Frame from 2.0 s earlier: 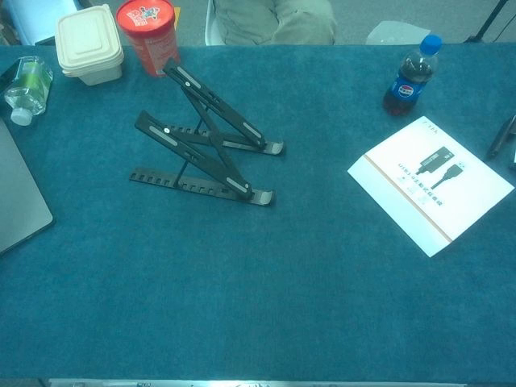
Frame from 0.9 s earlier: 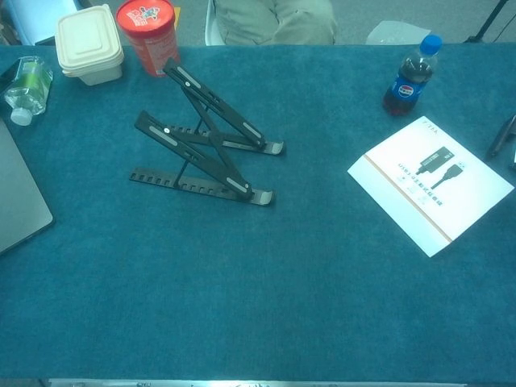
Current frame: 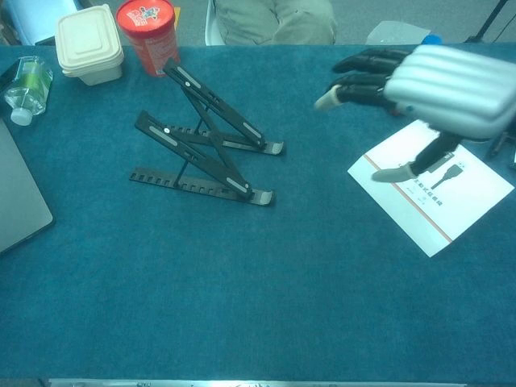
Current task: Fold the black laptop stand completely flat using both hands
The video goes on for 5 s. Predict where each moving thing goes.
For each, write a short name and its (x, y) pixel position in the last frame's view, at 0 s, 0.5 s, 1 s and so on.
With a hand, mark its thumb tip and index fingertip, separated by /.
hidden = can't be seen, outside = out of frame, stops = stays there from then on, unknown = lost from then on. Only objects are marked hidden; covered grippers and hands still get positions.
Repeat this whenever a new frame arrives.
black laptop stand: (210, 145) (210, 145) (210, 145) (210, 145) (210, 145) (209, 144) (209, 141) (216, 136) (228, 135) (236, 143) (239, 146)
left robot hand: outside outside outside outside outside outside outside outside outside (17, 164)/(27, 77) (56, 169)/(76, 83)
right robot hand: (372, 177)/(314, 107) (300, 203)/(236, 143) (258, 216)/(193, 167) (231, 223)/(167, 182) (215, 229)/(151, 193) (212, 232)/(151, 201) (213, 221)/(156, 189) (240, 214)/(184, 177) (281, 217)/(226, 169) (307, 234)/(254, 182) (321, 244)/(270, 190)

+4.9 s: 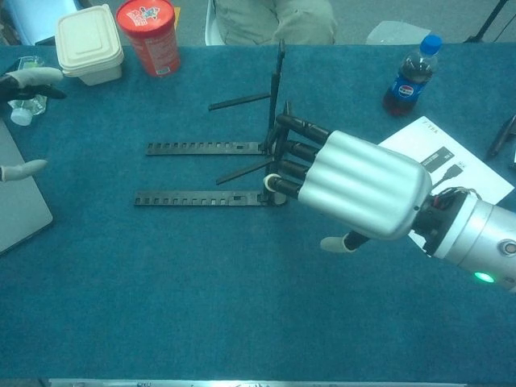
black laptop stand: (239, 146) (240, 147) (241, 148) (240, 148) (240, 148) (246, 150) (259, 155) (268, 158) (269, 159) (269, 159) (275, 159)
left robot hand: (47, 164)/(63, 76) (95, 191)/(129, 110) (122, 206)/(167, 130) (114, 200)/(156, 126) (83, 191)/(121, 115) (73, 189)/(109, 111) (79, 190)/(114, 113) (83, 191)/(118, 114) (77, 192)/(111, 116) stops
right robot hand: (320, 244)/(269, 189) (325, 248)/(275, 191) (325, 256)/(274, 200) (310, 270)/(254, 217) (282, 251)/(228, 205) (293, 236)/(245, 194) (318, 230)/(273, 187) (330, 225)/(285, 182) (305, 249)/(250, 190) (301, 275)/(250, 208) (316, 274)/(271, 205)

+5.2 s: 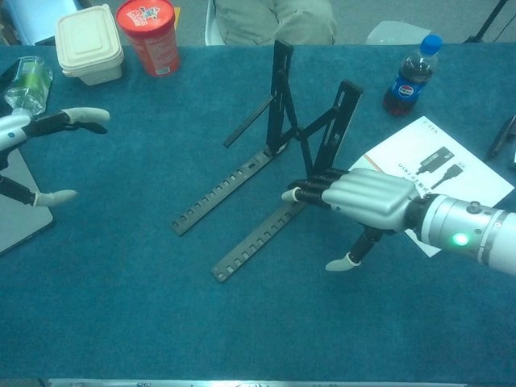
black laptop stand: (279, 159) (292, 156) stops
left robot hand: (76, 193)/(109, 117) (76, 194)/(108, 117) (69, 192)/(100, 115) (62, 192)/(93, 115) (59, 194)/(89, 116) (60, 196)/(89, 118) (52, 196)/(81, 118) (48, 195)/(77, 118) (52, 196)/(81, 118) (48, 191)/(77, 112) (53, 188)/(81, 109)
right robot hand: (326, 267)/(282, 198) (325, 253)/(281, 180) (287, 251)/(240, 172) (250, 231)/(208, 153) (256, 214)/(227, 146) (262, 216)/(235, 148) (244, 230)/(214, 161) (237, 215)/(218, 151) (251, 210)/(235, 145) (245, 226)/(218, 155) (258, 181)/(218, 80)

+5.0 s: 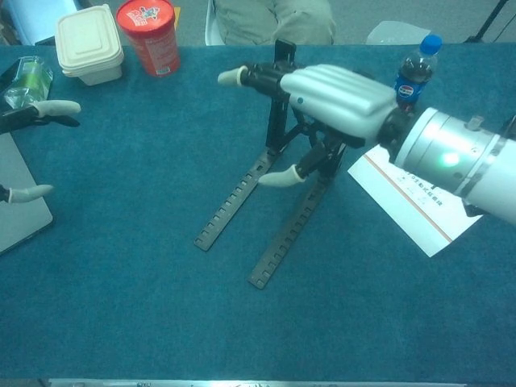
black laptop stand: (294, 155) (294, 155) (294, 155) (289, 160) (274, 180) (266, 206) (266, 206) (266, 206) (266, 206) (263, 205) (257, 202)
left robot hand: (53, 188)/(81, 109) (57, 188)/(84, 111) (64, 197)/(93, 123) (62, 197)/(89, 123) (64, 197)/(92, 123) (65, 197)/(94, 123) (83, 210)/(120, 138) (105, 224)/(151, 155) (84, 223)/(127, 152) (70, 221)/(110, 149) (56, 220)/(94, 146)
right robot hand: (258, 181)/(218, 80) (298, 127)/(268, 8) (343, 128)/(327, 21) (329, 166)/(304, 63) (307, 229)/(260, 127) (310, 221)/(258, 112) (339, 198)/(285, 107) (339, 206)/(278, 130) (342, 213)/(281, 151) (326, 209)/(265, 155) (306, 202)/(244, 151)

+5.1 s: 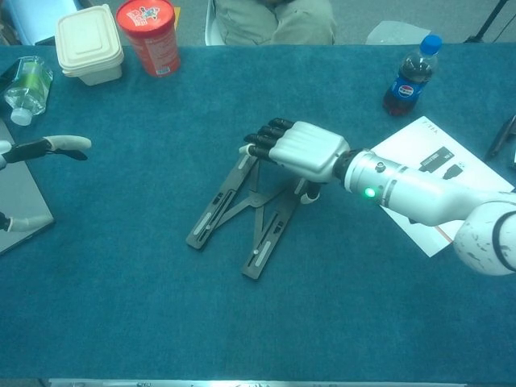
black laptop stand: (256, 202) (234, 196) (230, 195) stops
left robot hand: (53, 219)/(91, 145) (62, 203)/(101, 131) (111, 194)/(156, 130) (154, 184)/(200, 128) (170, 177)/(207, 124) (172, 180)/(205, 127) (172, 186)/(204, 135) (174, 191)/(205, 140) (178, 196)/(210, 144) (181, 199)/(214, 147) (182, 201)/(215, 149)
right robot hand: (302, 201)/(240, 151) (278, 185)/(221, 129) (286, 190)/(226, 130) (294, 199)/(230, 142) (291, 203)/(224, 155) (285, 202)/(219, 156) (283, 199)/(219, 154) (282, 196)/(219, 150) (276, 194)/(213, 149) (272, 193)/(209, 149) (270, 191)/(206, 147)

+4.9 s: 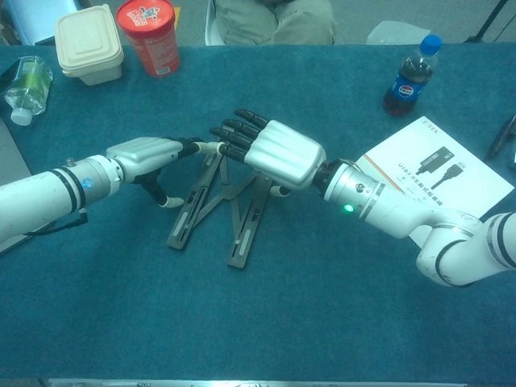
left robot hand: (183, 202)/(216, 149) (182, 200)/(215, 148) (181, 198)/(212, 146) (176, 198)/(207, 146) (183, 206)/(215, 153) (184, 213)/(218, 159) (166, 189)/(200, 133) (138, 162)/(168, 98) (108, 139)/(132, 66) (101, 136)/(123, 63) (97, 135)/(117, 62)
right robot hand: (270, 191)/(206, 147) (270, 191)/(206, 146) (269, 190)/(205, 144) (268, 189)/(204, 143) (267, 189)/(203, 143) (262, 187)/(198, 141) (258, 187)/(195, 134) (263, 194)/(195, 142) (270, 199)/(194, 160) (261, 209)/(182, 180) (250, 214)/(172, 190)

